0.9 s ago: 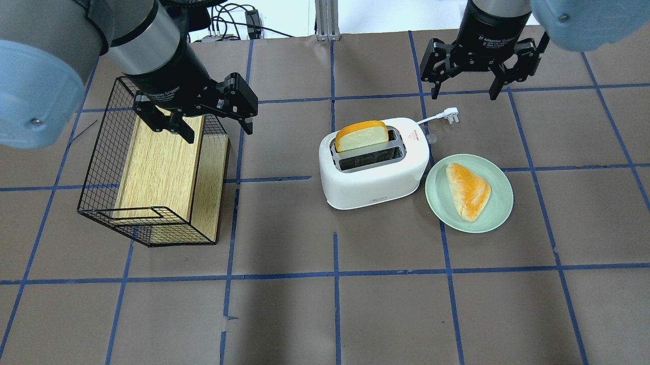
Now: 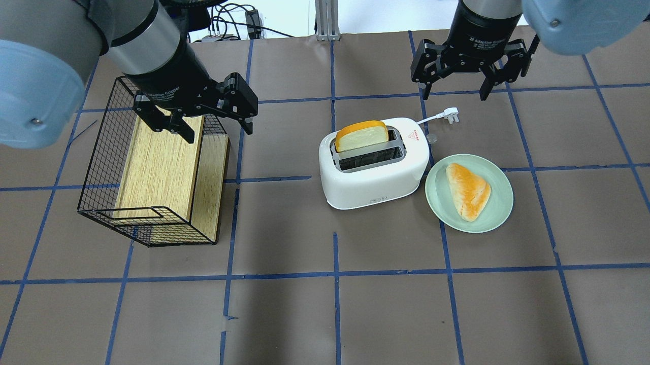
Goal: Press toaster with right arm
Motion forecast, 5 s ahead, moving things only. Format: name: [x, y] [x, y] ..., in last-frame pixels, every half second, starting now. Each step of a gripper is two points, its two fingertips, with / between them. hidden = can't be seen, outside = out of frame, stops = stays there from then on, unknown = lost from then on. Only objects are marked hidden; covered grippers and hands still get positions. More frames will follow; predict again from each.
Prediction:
grey toaster lever: [432, 138] [432, 138] [432, 138] [432, 138] [432, 138] [432, 138] [432, 138] [432, 140] [431, 146] [431, 150] [431, 152]
right gripper: [425, 98]/[483, 99] [441, 103]/[478, 103] [458, 108]/[473, 106] [462, 109]/[465, 107] [452, 110]/[454, 107] [444, 118]/[446, 115] [439, 128]/[439, 125] [435, 139]/[435, 136] [435, 147]/[435, 144] [434, 152]/[434, 149] [434, 154]/[434, 151]

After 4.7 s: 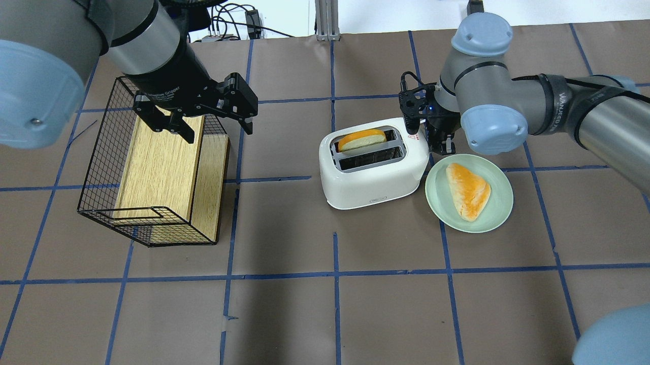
grey toaster lever: [431, 151] [431, 152] [431, 152] [431, 145] [432, 138] stops
right gripper: [434, 153]/[434, 150] [434, 154]/[434, 151] [434, 154]/[434, 151] [435, 144]/[435, 141] [441, 127]/[441, 123] [446, 112]/[449, 109] [451, 104]/[458, 101] [449, 107]/[470, 105] [444, 100]/[491, 99] [443, 96]/[500, 95] [443, 98]/[501, 97]

